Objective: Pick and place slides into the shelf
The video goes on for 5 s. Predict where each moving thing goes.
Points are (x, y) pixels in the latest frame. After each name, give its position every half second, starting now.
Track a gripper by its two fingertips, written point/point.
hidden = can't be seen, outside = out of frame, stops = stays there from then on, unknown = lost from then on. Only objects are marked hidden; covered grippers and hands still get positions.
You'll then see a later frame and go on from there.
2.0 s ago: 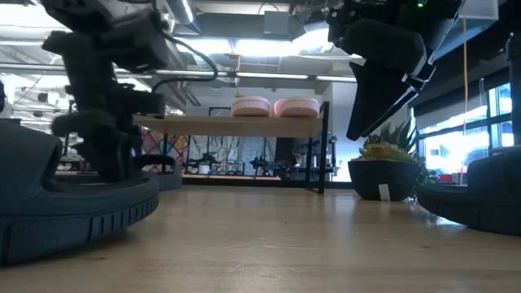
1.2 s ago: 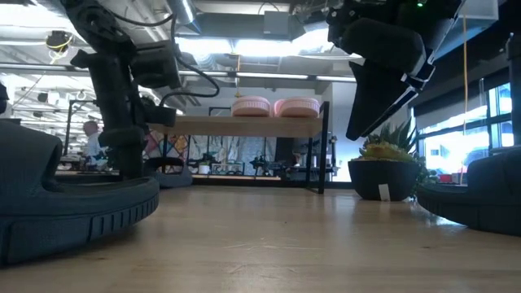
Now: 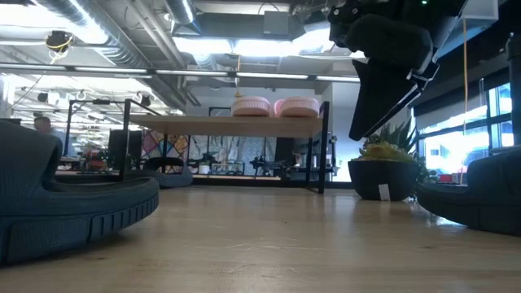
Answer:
black slide sandal: (59, 197) (59, 197) (57, 179) (55, 160) (54, 142) (159, 102) (178, 152) (184, 154) (186, 159) (186, 167) (186, 175)
robot's left gripper: outside outside outside outside (66, 108)/(65, 108) (174, 102)/(174, 102) (187, 142)/(187, 142) (189, 145)/(189, 145) (188, 146)/(189, 147) (187, 146)/(191, 151) (190, 145)/(191, 146)
robot's right gripper: (353, 136)/(363, 136) (349, 135)/(359, 136) (346, 134)/(356, 135) (346, 134)/(356, 135) (340, 132)/(351, 133) (330, 131)/(343, 131) (328, 135)/(341, 133) stops

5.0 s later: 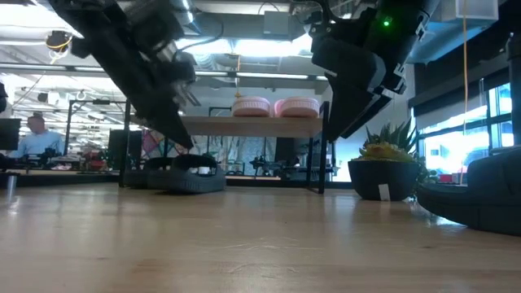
black slide sandal: (186, 175) (186, 175) (193, 175) (201, 175) stops
robot's left gripper: (190, 145)/(191, 146) (152, 170)/(139, 166) (172, 183)/(170, 185) (186, 179)/(187, 178) (195, 85)/(188, 69) outside (157, 98)/(152, 84) (167, 140)/(166, 129) (189, 159)/(193, 153) (191, 174)/(195, 169) (192, 173)/(197, 167)
robot's right gripper: (329, 138)/(342, 137) (333, 139)/(345, 139) (333, 139)/(345, 139) (333, 139)/(345, 139) (349, 100)/(356, 100) (447, 8)/(432, 22) outside/(470, 18) (474, 14)/(449, 28) stops

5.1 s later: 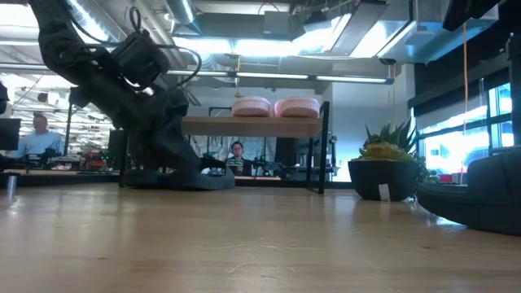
black slide sandal: (490, 195) (490, 195) (490, 195) (484, 194) (479, 192) (441, 134) (335, 71) (260, 103) (254, 151) (250, 173) (244, 180)
robot's left gripper: (195, 169)/(199, 162) (158, 143)/(141, 124) (184, 6)/outside (181, 18)/outside (181, 19)/(169, 1) (181, 19)/(169, 1) (176, 26)/(163, 8) (169, 4)/outside (172, 26)/(164, 12) (167, 44)/(159, 32) (164, 40)/(154, 27)
robot's right gripper: (472, 15)/(451, 29) outside/(483, 29) outside outside outside (461, 96)/(461, 96) (304, 66)/(304, 66) (271, 98)/(271, 98) (269, 145)/(269, 145) (256, 155)/(261, 154) (252, 157)/(266, 154)

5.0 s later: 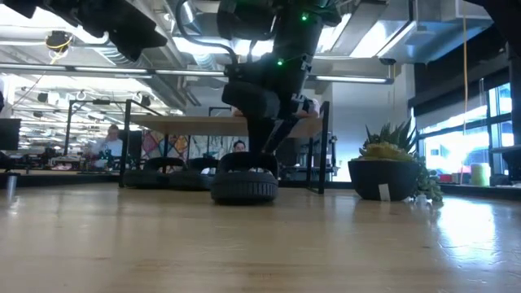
robot's left gripper: (164, 40)/(154, 27) outside (169, 25)/outside (182, 54)/(163, 30) (183, 52)/(166, 28) (206, 90)/(194, 72) (259, 128)/(251, 113) (238, 191)/(231, 186) (254, 188)/(256, 187) (252, 187)/(258, 186) (263, 127)/(261, 114)
robot's right gripper: (252, 157)/(266, 154) (257, 67)/(267, 66) outside outside outside outside outside outside outside stops

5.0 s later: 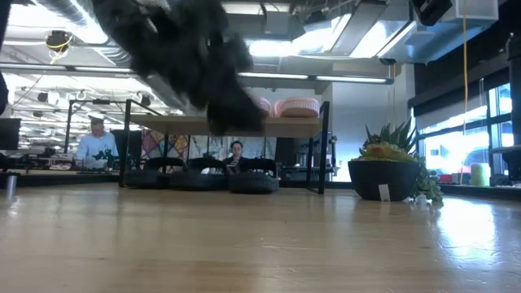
robot's left gripper: (263, 127)/(261, 114) outside outside (156, 66)/(147, 49) (183, 116)/(177, 102) (227, 148)/(226, 140) (251, 171)/(254, 165) (244, 177)/(248, 175) (243, 176)/(247, 174) (247, 175)/(250, 171) (243, 26)/(233, 5)

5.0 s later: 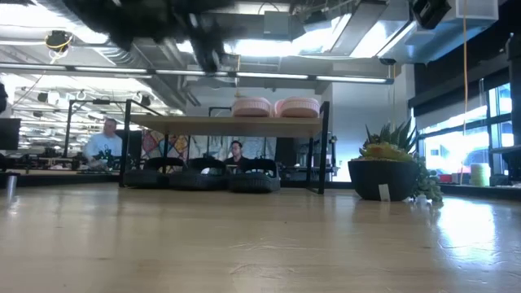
black slide sandal: hidden hidden hidden hidden hidden hidden hidden (506, 145) (404, 73) (346, 95) (322, 125)
robot's left gripper: (243, 26)/(233, 5) outside outside outside outside outside outside outside outside (133, 14)/outside (133, 16)/outside
robot's right gripper: outside outside outside outside/(504, 36) outside outside outside outside (401, 44)/(401, 45) (331, 110)/(331, 110) (313, 146)/(313, 146)

